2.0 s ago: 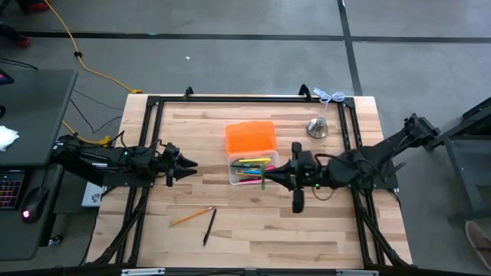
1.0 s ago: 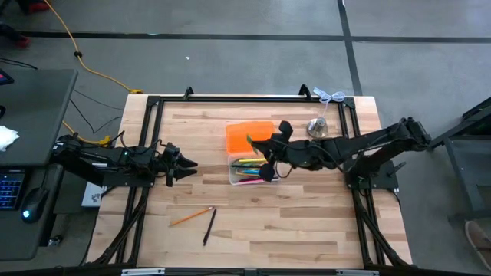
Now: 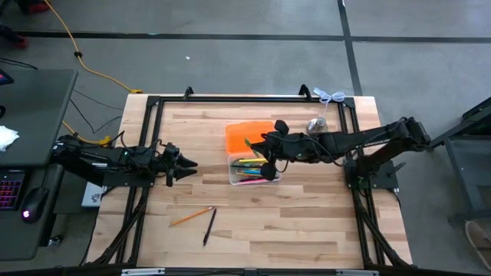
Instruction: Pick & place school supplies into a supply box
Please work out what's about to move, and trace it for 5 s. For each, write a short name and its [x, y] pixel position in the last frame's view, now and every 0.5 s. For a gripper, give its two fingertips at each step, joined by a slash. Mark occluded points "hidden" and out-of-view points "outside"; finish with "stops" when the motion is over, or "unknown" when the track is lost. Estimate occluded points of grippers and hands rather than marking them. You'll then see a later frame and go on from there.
green pen: [252, 148] [249, 153] [246, 159] [246, 163] stops
robot's right gripper: [252, 146]/[252, 146] [253, 149]/[253, 149] [246, 159]/[246, 159] [251, 162]/[251, 162] [253, 167]/[253, 167] [253, 168]/[253, 168] [253, 168]/[253, 168] [254, 169]/[254, 166] [250, 165]/[251, 162] [240, 178]/[240, 174] [263, 184]/[263, 179]

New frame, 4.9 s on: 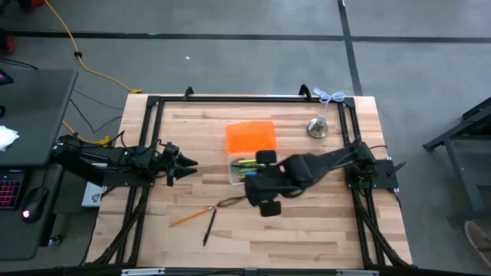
robot's left gripper: [198, 164]/[197, 171] [197, 159]/[198, 166] [197, 158]/[197, 164] [197, 157]/[197, 163] [199, 158]/[199, 164] [196, 171]/[198, 180] [184, 196]/[189, 204] [185, 210]/[190, 218] [187, 212]/[192, 220] [187, 211]/[192, 220] [188, 207]/[192, 217]
robot's right gripper: [256, 185]/[256, 180] [281, 180]/[281, 175] [299, 171]/[299, 166] [309, 168]/[309, 165] [314, 166]/[314, 163] [317, 165]/[317, 162] [313, 169]/[313, 167] stops

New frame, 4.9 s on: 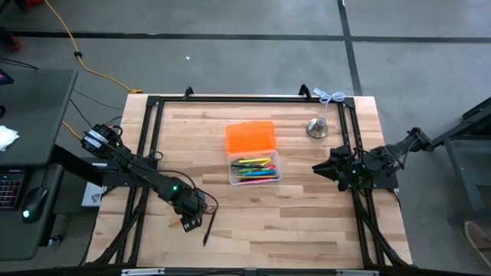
orange pencil: [192, 216] [192, 216] [191, 215] [190, 213] [189, 212] [189, 211] [189, 210] [198, 211] [205, 214] stops
robot's left gripper: [188, 208]/[192, 217] [189, 205]/[193, 215] [190, 204]/[193, 212] [190, 204]/[193, 211] [191, 202]/[193, 207] [191, 203]/[193, 204] [192, 203]/[192, 204] [203, 197]/[203, 197] [203, 195]/[204, 196] [205, 213]/[206, 216] [208, 211]/[210, 214]

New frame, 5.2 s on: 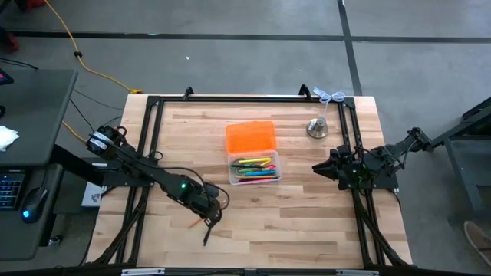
robot's left gripper: [209, 210]/[211, 212] [212, 210]/[214, 212] [215, 212]/[218, 214] [209, 217]/[215, 223] [208, 211]/[214, 217] [205, 212]/[211, 219] [202, 211]/[208, 217] [205, 210]/[210, 217] [206, 210]/[210, 215] [208, 210]/[208, 210] [206, 203]/[206, 203]

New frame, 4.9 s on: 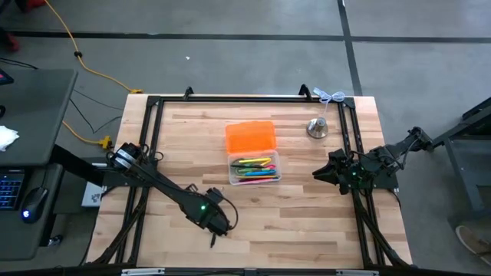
orange pencil: [206, 212] [205, 208] [204, 205] [204, 204] [203, 203] [203, 203] [203, 203] [203, 203] [203, 203] [204, 201] [207, 198]
robot's left gripper: [205, 204]/[205, 205] [203, 199]/[206, 203] [199, 194]/[205, 202] [201, 194]/[206, 203] [201, 196]/[205, 203] [203, 199]/[204, 201] [204, 199]/[205, 199] [205, 199]/[205, 199] [205, 199]/[205, 199] [206, 197]/[206, 198] [209, 196]/[210, 196]

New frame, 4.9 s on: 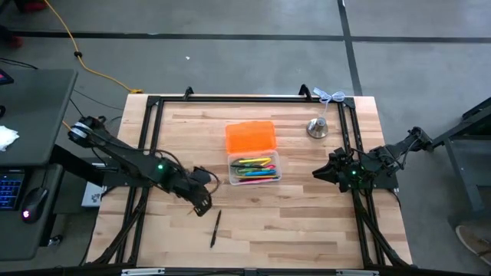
orange pencil: [205, 200] [217, 188] [226, 177] [229, 173] [233, 168] [235, 167] [234, 170] [240, 164] [250, 154] [258, 150] [259, 148]
robot's left gripper: [207, 196]/[207, 197] [219, 186]/[219, 187] [227, 177]/[227, 177] [228, 156]/[228, 157] [232, 154]/[232, 155] [239, 167]/[238, 168] [237, 171]/[237, 172] [239, 167]/[239, 168] [251, 153]/[252, 153] [259, 150]/[259, 151] [258, 149]/[259, 149]

